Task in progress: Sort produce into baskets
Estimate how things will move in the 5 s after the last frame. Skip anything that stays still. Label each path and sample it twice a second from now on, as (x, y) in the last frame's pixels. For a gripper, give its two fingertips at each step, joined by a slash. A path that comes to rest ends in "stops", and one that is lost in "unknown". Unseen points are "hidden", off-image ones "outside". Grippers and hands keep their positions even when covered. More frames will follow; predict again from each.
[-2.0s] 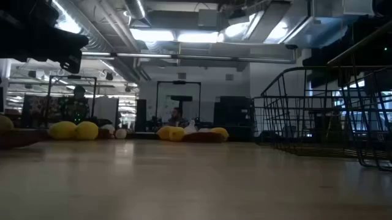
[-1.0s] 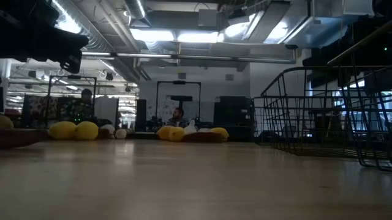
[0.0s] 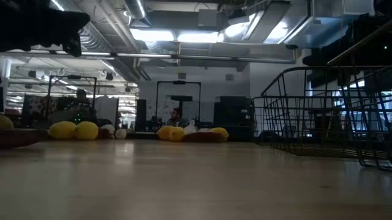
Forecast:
robot's left gripper: (88, 17)/(88, 16) (95, 24)/(95, 24) (100, 29)/(100, 29) (103, 27)/(103, 27) (104, 32)/(104, 31) (119, 32)/(119, 32) (152, 34)/(152, 34) (167, 38)/(170, 36) (168, 67)/(179, 66) (171, 95)/(181, 98) (172, 112)/(183, 111)
robot's right gripper: (303, 62)/(303, 63) (303, 67)/(304, 68) (304, 66)/(304, 67) (304, 65)/(304, 66) (306, 53)/(306, 54) (307, 51)/(307, 51) (307, 47)/(308, 48) (308, 38)/(308, 39) stops

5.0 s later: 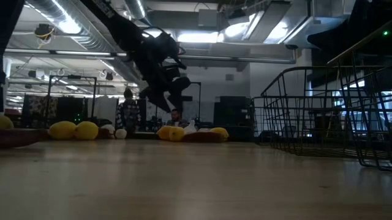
yellow lemon: (176, 134) (175, 134) (175, 134) (174, 134) (178, 115) (200, 77) (220, 49) (226, 40) (228, 39) (228, 38) (228, 36)
robot's left gripper: (172, 112)/(183, 111) (170, 124)/(181, 124) (173, 131)/(185, 131) (174, 135)/(183, 136) (175, 121)/(181, 122) (203, 75)/(207, 72) (225, 49)/(228, 44) (228, 45)/(230, 39) (230, 43)/(232, 37) (231, 41)/(232, 36) (234, 35)/(233, 29)
robot's right gripper: (308, 39)/(308, 41) (307, 41)/(307, 42) (307, 42)/(307, 43) (307, 42)/(307, 43) (307, 42)/(307, 43) (309, 29)/(309, 30) (316, 12)/(310, 27) (300, 3)/(295, 18) (263, 16)/(263, 27) (236, 27)/(238, 35) (231, 28)/(233, 35)

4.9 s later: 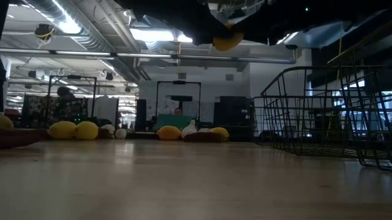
yellow lemon: (228, 37) (230, 29) (230, 29) (235, 36) (253, 56) (282, 86) (303, 108) (306, 125) (309, 134) (302, 135) (296, 136)
robot's left gripper: (232, 38)/(232, 33) (235, 31)/(234, 26) (235, 33)/(234, 26) (205, 57)/(204, 52) (204, 71)/(205, 67) stops
robot's right gripper: (231, 30)/(234, 36) (232, 23)/(231, 30) (232, 24)/(232, 29) (235, 32)/(237, 35) (252, 54)/(255, 54) (280, 85)/(285, 85) (300, 104)/(306, 104) (301, 121)/(307, 121) (303, 130)/(308, 129) (298, 128)/(308, 126) (276, 98)/(285, 99)

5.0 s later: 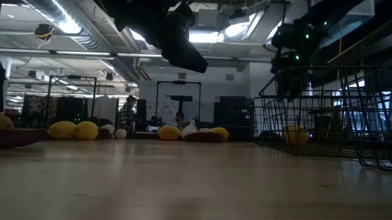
orange-yellow lemon: (168, 133) (168, 133) (168, 133) (168, 133) (168, 133) (167, 133) (166, 133) (168, 120) (184, 78) (199, 56) (202, 52)
robot's left gripper: (205, 71)/(206, 66) (196, 79)/(198, 79) (177, 92)/(181, 93) (171, 107)/(175, 111) (172, 113)/(176, 116) (170, 129)/(173, 132) (168, 135)/(170, 137) (172, 119)/(174, 120) (188, 76)/(190, 74) (207, 55)/(206, 52) (207, 51)/(207, 53)
robot's right gripper: (276, 98)/(285, 99) (248, 68)/(255, 72) (242, 61)/(249, 66) (242, 61)/(249, 66) (242, 61)/(249, 66) (244, 63)/(250, 67) (244, 64)/(251, 68) (242, 61)/(249, 66) (235, 44)/(237, 54) (223, 40)/(222, 53) (208, 45)/(212, 62)

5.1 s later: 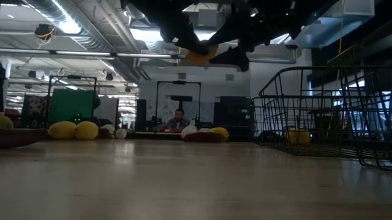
orange-yellow lemon: (202, 52) (202, 52) (202, 52) (203, 51) (203, 51) (209, 52) (234, 69) (259, 87) (284, 104) (285, 120) (286, 131)
robot's left gripper: (206, 51)/(207, 54) (206, 51)/(207, 54) (207, 50)/(208, 53) (207, 49)/(209, 52) (207, 50)/(209, 52) (193, 48)/(195, 49) (184, 61)/(185, 62) stops
robot's right gripper: (206, 44)/(210, 61) (203, 37)/(207, 54) (204, 41)/(208, 58) (203, 41)/(207, 54) (204, 42)/(207, 53) (211, 43)/(215, 53) (256, 59)/(262, 64) (277, 84)/(284, 88) (277, 102)/(285, 105) (279, 120)/(288, 121) (279, 127)/(288, 128)

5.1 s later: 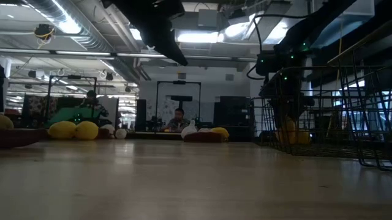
white garlic bulb: (190, 131) (190, 131) (190, 131) (190, 131) (190, 131) (190, 131) (190, 131) (189, 131) (190, 116) (205, 75) (230, 54)
robot's left gripper: (186, 63)/(186, 64) (186, 63)/(186, 65) (185, 64)/(186, 66) (181, 83)/(186, 83) (184, 105)/(190, 107) (189, 117)/(196, 118) (193, 125)/(198, 125) (195, 125)/(196, 125) (198, 106)/(198, 106) (212, 64)/(212, 64) (235, 40)/(235, 40)
robot's right gripper: (278, 127)/(289, 128) (276, 117)/(289, 120) (274, 87)/(286, 92) (268, 76)/(278, 82) stops

